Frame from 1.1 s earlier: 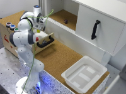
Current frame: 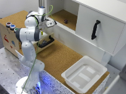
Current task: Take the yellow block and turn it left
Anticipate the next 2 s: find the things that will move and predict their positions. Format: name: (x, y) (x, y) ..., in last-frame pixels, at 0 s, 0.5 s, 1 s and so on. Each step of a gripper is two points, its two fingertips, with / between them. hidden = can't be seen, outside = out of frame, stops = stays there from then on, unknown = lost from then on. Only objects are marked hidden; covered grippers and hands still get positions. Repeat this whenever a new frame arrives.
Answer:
gripper: (43, 30)/(41, 31) (42, 31)/(40, 32) (43, 30)/(39, 32) (42, 28)/(37, 30) (40, 28)/(33, 28)

